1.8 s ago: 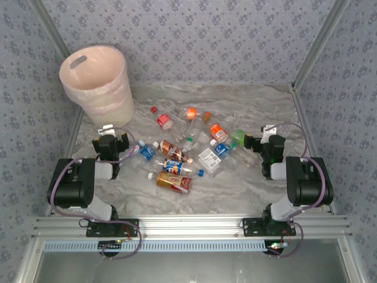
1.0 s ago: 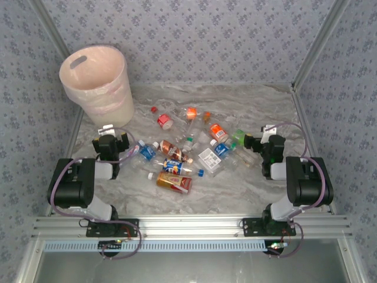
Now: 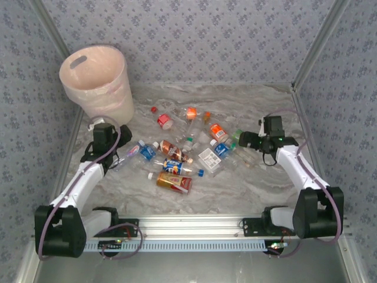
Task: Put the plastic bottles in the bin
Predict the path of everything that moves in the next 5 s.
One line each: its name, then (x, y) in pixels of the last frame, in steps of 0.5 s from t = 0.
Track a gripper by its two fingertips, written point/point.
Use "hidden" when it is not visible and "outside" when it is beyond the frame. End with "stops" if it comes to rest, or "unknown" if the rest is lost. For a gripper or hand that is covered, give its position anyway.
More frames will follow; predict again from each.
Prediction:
clear bottle with pale label: (243, 156) (246, 154) (249, 152) (242, 139) (219, 124) (197, 125) (186, 125) (184, 123) (162, 98) (117, 66) (99, 65)
green-label bottle: (243, 139) (247, 135) (252, 133) (257, 132) (259, 131) (260, 131) (260, 131) (260, 131) hidden hidden hidden
robot's left gripper: (107, 141)/(124, 130) (113, 139)/(129, 128) (118, 140)/(133, 129) (126, 133)/(141, 123) (170, 111)/(183, 106) (177, 107)/(189, 99) (177, 111)/(187, 105) (181, 108)/(187, 105) (167, 84)/(173, 82) (101, 39)/(111, 36) (77, 49)/(86, 44)
robot's right gripper: (244, 140)/(263, 145) (236, 153)/(255, 154) (236, 155)/(256, 159) (243, 152)/(256, 155) (209, 134)/(219, 132) (187, 137)/(196, 133) (183, 130)/(192, 125) (179, 132)/(190, 127) (197, 124)/(212, 116) (222, 123)/(240, 121) (223, 122)/(242, 120)

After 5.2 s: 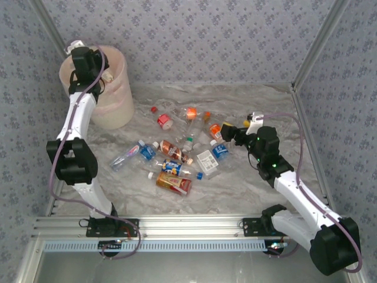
green-label bottle: hidden hidden hidden (259, 131) (260, 130) (261, 129) (252, 128) (240, 127) (224, 125) (209, 123) (204, 122)
robot's left gripper: (91, 58)/(98, 53) (102, 73)/(110, 66) (99, 68)/(112, 57) (100, 61)/(116, 48) (139, 81)/(153, 77) (146, 89)/(162, 87) (150, 96)/(166, 91) (162, 104)/(176, 99) (176, 111)/(191, 108) (191, 116)/(205, 112) (195, 115)/(209, 112)
robot's right gripper: (224, 123)/(243, 122) (227, 125)/(247, 126) (237, 127)/(257, 131) (257, 130)/(277, 135) (254, 143)/(273, 142) (257, 138)/(270, 136) (258, 136)/(269, 134) (244, 135)/(255, 134) (218, 133)/(228, 132) (202, 131)/(211, 128) (197, 129)/(205, 127)

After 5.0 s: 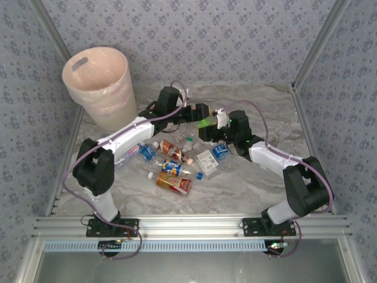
green-label bottle: (204, 122) (201, 122) (201, 122) (198, 121) (183, 114) (151, 84) (112, 61) (94, 73) hidden hidden hidden
robot's left gripper: (195, 115)/(209, 112) (199, 113)/(208, 111) (199, 113)/(208, 111) (197, 111)/(206, 109) (182, 105)/(190, 103) (146, 72)/(156, 70) (97, 44)/(110, 40) (77, 62)/(90, 57) (76, 84)/(91, 79) (79, 81)/(97, 74) (89, 64)/(109, 55)
robot's right gripper: (198, 130)/(205, 127) (194, 129)/(202, 126) (196, 131)/(208, 126) (211, 132)/(225, 126) (228, 123)/(245, 124) (229, 121)/(246, 123) (227, 116)/(244, 117) (227, 119)/(244, 121) (229, 120)/(247, 123) (230, 123)/(248, 127) (223, 147)/(240, 148)

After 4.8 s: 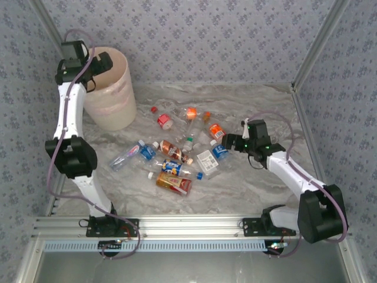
blue-label bottle with white cap: (222, 155) (222, 155) (225, 154) (227, 153) (229, 152) (227, 148) (213, 131) (199, 128) (193, 128) (190, 129) (188, 141)
robot's left gripper: (86, 69)/(106, 60) (108, 74)/(125, 67) (128, 88)/(143, 83) (128, 92)/(143, 87) (128, 93)/(143, 87) (131, 94)/(146, 89) (161, 105)/(175, 103) (180, 110)/(193, 106) (182, 111)/(192, 108) (187, 111)/(192, 110) (187, 111)/(192, 109)
robot's right gripper: (225, 140)/(243, 142) (221, 154)/(237, 155) (221, 158)/(236, 158) (221, 156)/(237, 156) (224, 160)/(241, 160) (226, 160)/(239, 159) (210, 141)/(222, 139) (196, 139)/(206, 135) (189, 139)/(199, 135) (188, 140)/(198, 136) (186, 145)/(201, 137)

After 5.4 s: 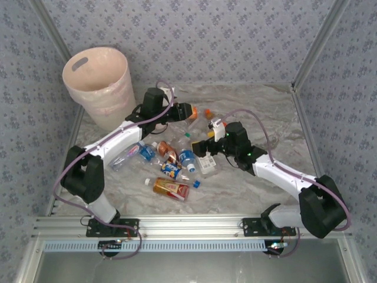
square clear bottle with white label: (206, 160) (208, 159) (208, 158) (205, 152) (201, 142) (197, 132) (170, 104) (137, 71) (103, 61) (98, 67) hidden
robot's left gripper: (186, 111)/(192, 109) (176, 112)/(187, 109) (166, 113)/(182, 108) (169, 116)/(185, 111) (185, 124)/(199, 121) (193, 125)/(202, 125) (194, 122)/(202, 122) (146, 73)/(157, 74) (75, 58)/(87, 52) (91, 70)/(100, 62) (102, 78)/(112, 67)
robot's right gripper: (192, 144)/(208, 135) (201, 152)/(219, 147) (200, 165)/(220, 161) (203, 158)/(219, 154) (196, 144)/(211, 139) (191, 141)/(206, 135) (193, 142)/(210, 133) (207, 137)/(224, 128) (208, 134)/(226, 127) (209, 133)/(227, 127) (213, 134)/(232, 130)

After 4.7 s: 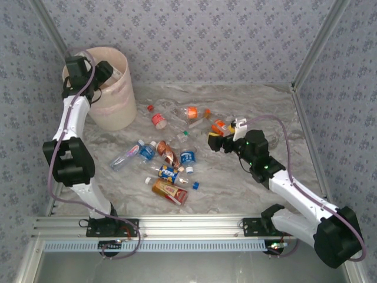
orange-label bottle with amber cap: (219, 127) (219, 127) (219, 127) (219, 127) (219, 126) (222, 127) (230, 125) (228, 129) (217, 131) (206, 128) (202, 126)
robot's left gripper: (100, 74)/(108, 67) (100, 79)/(114, 66) (102, 69)/(118, 58) (112, 79)/(126, 69) (112, 90)/(126, 82) (118, 94)/(132, 86) (144, 98)/(158, 93) (166, 102)/(181, 100) (191, 120)/(205, 117) (200, 122)/(212, 119) (203, 121)/(211, 119)
robot's right gripper: (210, 133)/(228, 128) (217, 134)/(237, 132) (221, 136)/(240, 136) (219, 132)/(237, 125) (219, 135)/(232, 126) (224, 138)/(233, 132) (230, 136)/(241, 132) (224, 143)/(235, 142) (209, 141)/(217, 141) (197, 139)/(205, 139) (194, 137)/(201, 137)

